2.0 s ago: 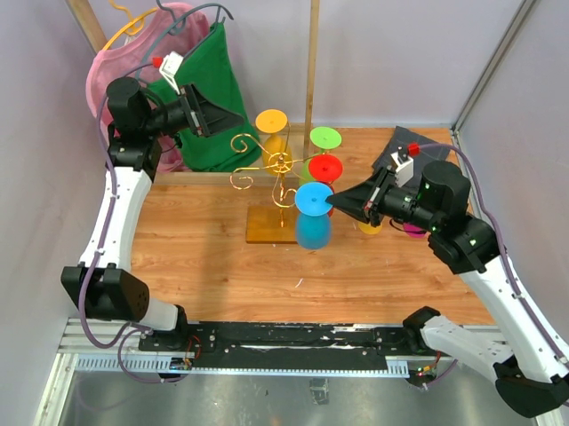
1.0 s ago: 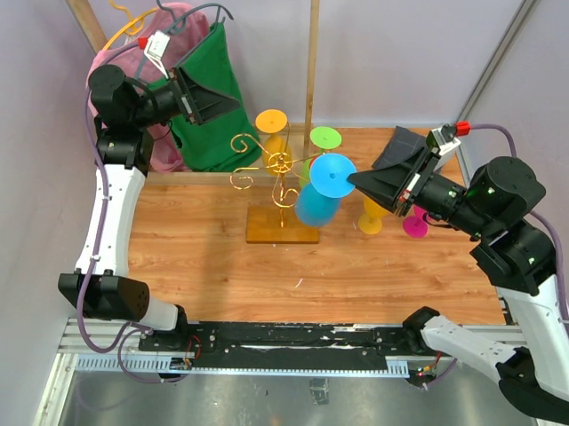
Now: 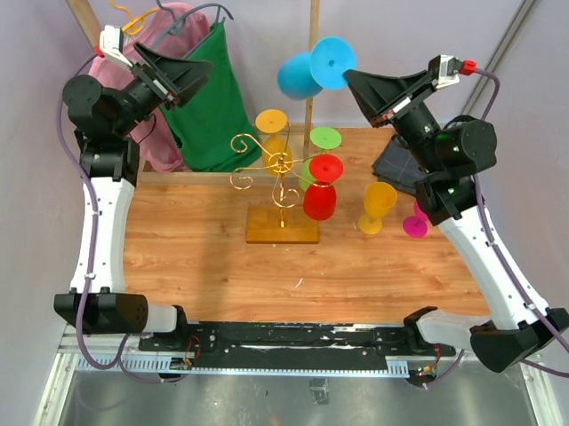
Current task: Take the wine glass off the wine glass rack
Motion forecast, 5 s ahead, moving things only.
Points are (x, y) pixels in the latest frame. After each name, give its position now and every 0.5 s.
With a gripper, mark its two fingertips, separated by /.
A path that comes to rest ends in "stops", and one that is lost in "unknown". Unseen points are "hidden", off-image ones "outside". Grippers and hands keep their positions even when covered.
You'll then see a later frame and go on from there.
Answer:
blue wine glass: (317, 69) (319, 34) (315, 21) (297, 31) (283, 42) (273, 52) (267, 54) (263, 55) (262, 58) (261, 61) (259, 63)
robot's left gripper: (207, 76)/(210, 62) (214, 74)/(206, 46) (242, 70)/(228, 39) (250, 71)/(234, 39) (259, 69)/(242, 38) (262, 63)/(245, 32) (262, 59)/(244, 27) (263, 58)/(244, 24) (265, 60)/(247, 26) (265, 60)/(248, 27) (264, 57)/(251, 32)
robot's right gripper: (347, 71)/(346, 72) (348, 44)/(348, 44) (346, 38)/(345, 37) (337, 50)/(337, 49) (319, 66)/(318, 66) (308, 77)/(308, 76) (300, 82)/(299, 81) (296, 85)/(296, 84) (294, 93)/(293, 93) (290, 100)/(289, 100) (289, 105)/(288, 104)

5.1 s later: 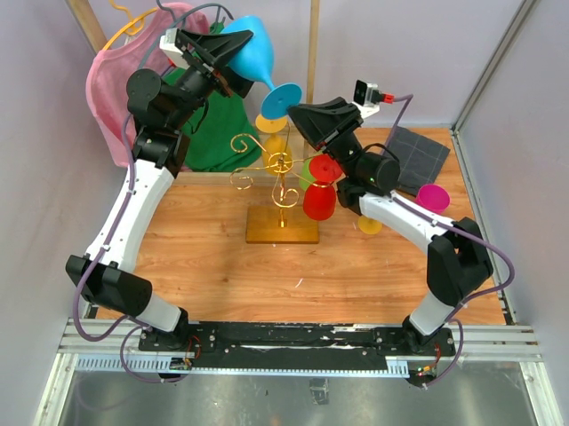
blue wine glass: (259, 64) (258, 65) (258, 66) (239, 70) (215, 79) (194, 98) (178, 121) (179, 152) (185, 178) (196, 188) (205, 190)
robot's left gripper: (264, 58)/(251, 32) (266, 58)/(254, 33) (265, 58)/(253, 33) (252, 57)/(242, 35) (219, 76)/(218, 64) (183, 83)/(193, 81) (177, 101)/(193, 108) (174, 131)/(195, 142) (179, 164)/(201, 173) (189, 174)/(211, 184) (196, 176)/(217, 185)
robot's right gripper: (289, 106)/(285, 104) (290, 116)/(273, 107) (299, 121)/(282, 107) (303, 127)/(288, 114) (364, 124)/(354, 103) (366, 123)/(362, 108) (370, 126)/(366, 112) (369, 126)/(366, 114) (364, 128)/(363, 118) (354, 132)/(355, 126) (354, 146)/(357, 137)

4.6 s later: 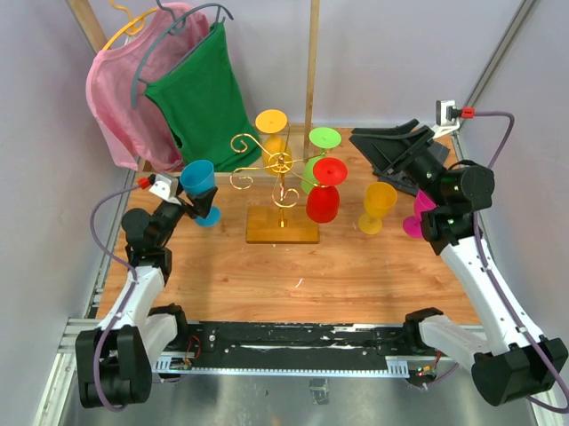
blue wine glass: (200, 190) (206, 190) (206, 192) (210, 197) (212, 204) (214, 210) stops
robot's left gripper: (193, 175)/(215, 185) (199, 176)/(220, 184) (196, 179)/(219, 184) (201, 183)/(224, 190) (203, 191)/(226, 200) (206, 196)/(228, 205) (206, 192)/(228, 200) (203, 192)/(230, 202) (197, 184)/(226, 194) (189, 176)/(221, 188) (185, 157)/(219, 170)
robot's right gripper: (353, 134)/(354, 128) (353, 149)/(357, 140) (348, 150)/(353, 142) (347, 150)/(351, 142) (346, 155)/(351, 147) (345, 155)/(351, 147) (344, 156)/(350, 148) (341, 157)/(348, 148) (340, 158)/(347, 151) (340, 154)/(348, 151) (344, 149)/(355, 159)

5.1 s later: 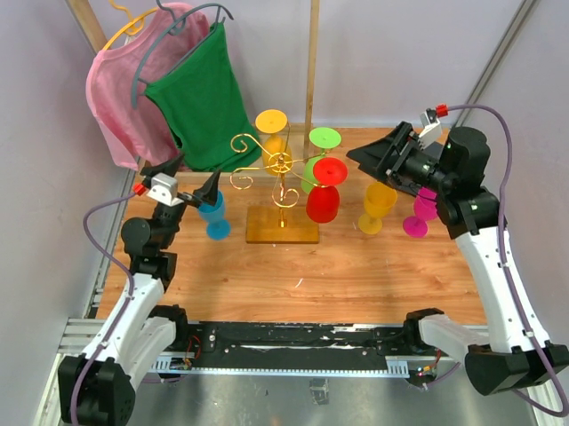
red wine glass: (326, 191) (326, 191) (322, 191) (322, 191) (322, 192) (322, 191) (323, 190) (321, 188) (315, 193) stops
robot's left gripper: (185, 153)/(219, 167) (185, 140)/(219, 158) (189, 142)/(222, 160) (190, 142)/(223, 160) (190, 142)/(223, 160) (190, 142)/(223, 160) (191, 143)/(223, 161) (193, 143)/(225, 161) stops
robot's right gripper: (349, 153)/(359, 165) (343, 159)/(350, 172) (341, 165)/(345, 174) (341, 168)/(345, 175) (340, 171)/(342, 178) (338, 171)/(339, 172) (338, 171)/(339, 172) (336, 170)/(336, 170) (330, 175)/(330, 175) (332, 175)/(332, 175) (333, 178)/(333, 178)

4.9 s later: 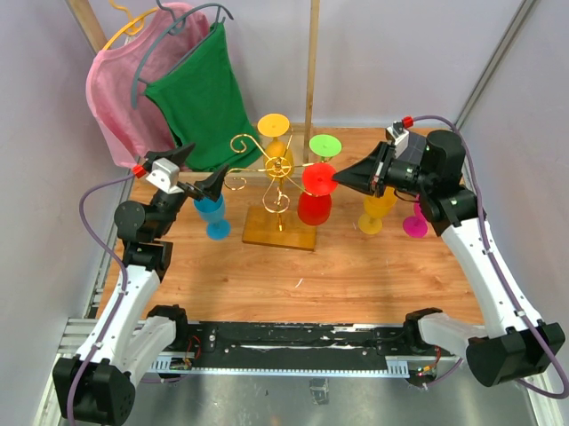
red wine glass: (317, 194) (311, 200) (307, 196) (305, 189) (306, 184) (314, 178) (317, 176) (324, 182) (330, 190) (338, 195) (339, 214)
robot's right gripper: (333, 177)/(333, 178) (328, 182)/(328, 183) (321, 178)/(322, 179) (319, 167)/(319, 168) (319, 166)/(320, 167) (331, 159)/(331, 160) (335, 158)/(335, 159) (341, 165)/(341, 165) (345, 177)/(345, 177) (356, 180)/(357, 181) (359, 200)/(359, 201)

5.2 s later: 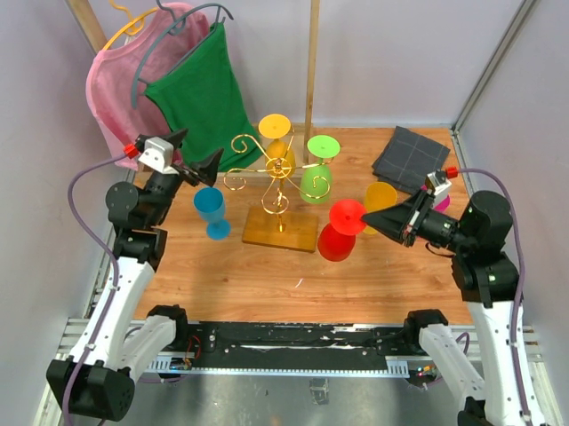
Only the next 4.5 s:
red wine glass: (342, 230) (343, 252) (341, 184) (330, 111) (322, 49) (329, 27) (328, 25) (320, 29) (315, 31) (304, 35)
robot's left gripper: (188, 129)/(221, 146) (169, 112)/(206, 121) (167, 91)/(204, 96) (180, 58)/(207, 58) (223, 78)/(225, 55) (261, 73)/(255, 47) (275, 57)/(264, 28) (293, 55)/(283, 26) (291, 43)/(279, 14) (291, 42)/(278, 12)
robot's right gripper: (363, 216)/(363, 217) (367, 235)/(367, 236) (375, 180)/(374, 180) (361, 90)/(361, 91) (363, 44)/(362, 44) (368, 35)/(367, 35) (371, 40)/(370, 40) (359, 47)/(358, 46) (355, 50)/(354, 50) (344, 57)/(343, 56)

